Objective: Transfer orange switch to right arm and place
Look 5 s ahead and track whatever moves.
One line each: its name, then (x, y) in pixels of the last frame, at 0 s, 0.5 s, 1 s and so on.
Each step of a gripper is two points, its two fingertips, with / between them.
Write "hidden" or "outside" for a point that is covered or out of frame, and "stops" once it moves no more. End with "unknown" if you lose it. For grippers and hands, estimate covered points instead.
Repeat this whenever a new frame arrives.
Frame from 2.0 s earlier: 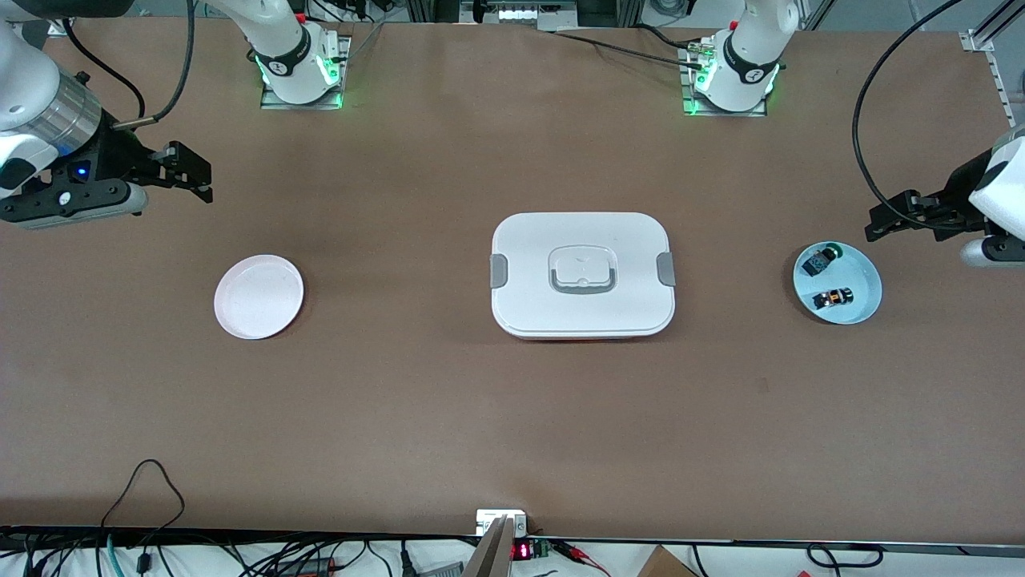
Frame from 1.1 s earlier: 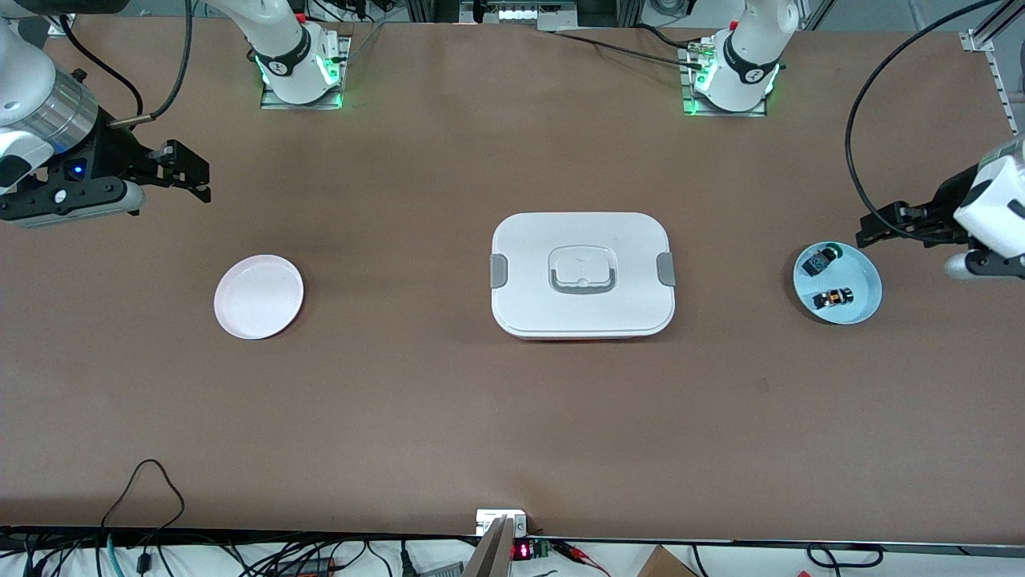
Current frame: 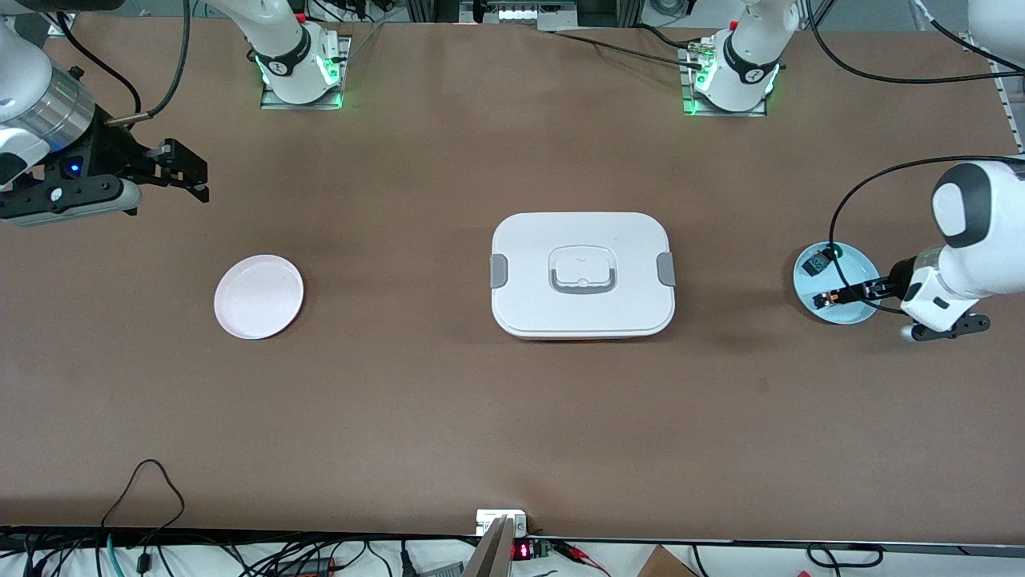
orange and black switch: (833, 298) (833, 298) (833, 298) (833, 298) (833, 298) (844, 287) (852, 269) (809, 253) (750, 250) (640, 244) (536, 248)
robot's left gripper: (840, 298)/(884, 290) (821, 300)/(860, 292) (810, 304)/(848, 297) (812, 303)/(848, 296) (816, 303)/(844, 297) (834, 287)/(863, 281) (845, 267)/(876, 263) (799, 245)/(817, 258) (741, 232)/(747, 262) (638, 222)/(634, 266) (527, 224)/(524, 269)
robot's right gripper: (137, 209)/(203, 198) (137, 208)/(203, 197) (142, 207)/(209, 194) (135, 205)/(203, 192) (135, 205)/(203, 192) (131, 206)/(200, 193) (130, 204)/(198, 192) (166, 200)/(228, 187) (273, 207)/(316, 187) (376, 220)/(398, 208) (471, 238)/(484, 242)

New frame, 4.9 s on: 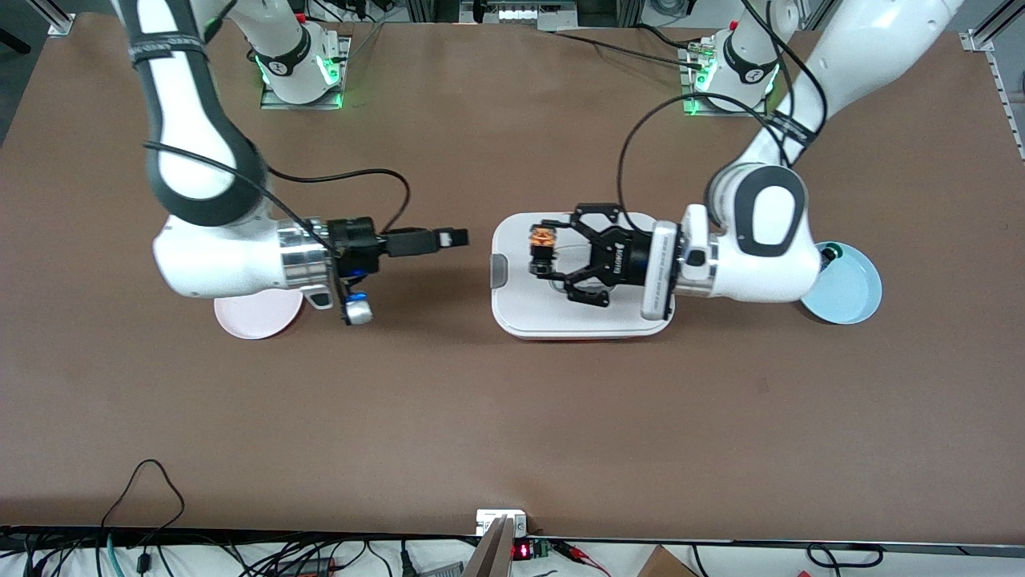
orange and black switch: (541, 248) (514, 246) (498, 245) (498, 245) (498, 245) (499, 247) (484, 249) (439, 250) (360, 258) (283, 264) (249, 270)
robot's left gripper: (541, 227)/(537, 272) (497, 222)/(496, 267) (496, 223)/(495, 269) (496, 223)/(495, 268) (496, 223)/(495, 268) (500, 219)/(498, 273) (504, 215)/(503, 276) (546, 198)/(543, 262) (626, 157)/(630, 218) (696, 145)/(724, 190) (781, 180)/(838, 205)
robot's right gripper: (453, 235)/(467, 237) (494, 236)/(508, 244) (494, 236)/(507, 246) (500, 237)/(510, 244) (504, 239)/(510, 243) (504, 241)/(509, 244) (492, 247)/(496, 250) (444, 245)/(450, 246) (366, 255)/(378, 252) (260, 263)/(276, 257) (241, 279)/(258, 273)

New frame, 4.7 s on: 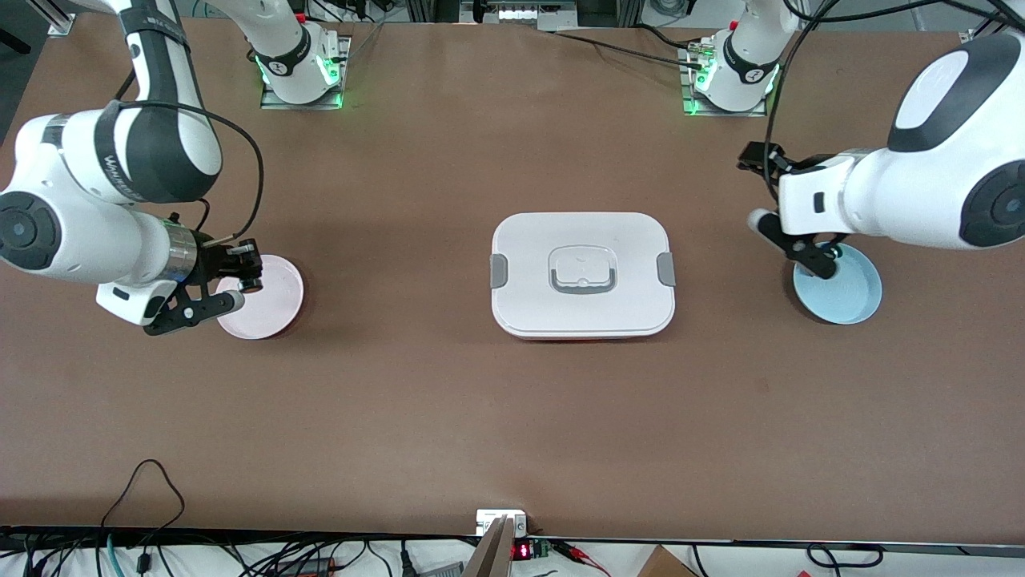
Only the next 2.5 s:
orange and black switch: (248, 266) (250, 273) (251, 280) (265, 291) stops
robot's left gripper: (742, 162)/(785, 196) (810, 210)/(876, 228) (845, 223)/(914, 224) (836, 213)/(902, 212) (839, 221)/(904, 220) (841, 225)/(906, 224)
robot's right gripper: (239, 270)/(257, 264) (243, 279)/(259, 274) (240, 286)/(256, 281) (257, 296)/(274, 290) (227, 297)/(272, 282) (177, 233)/(231, 218)

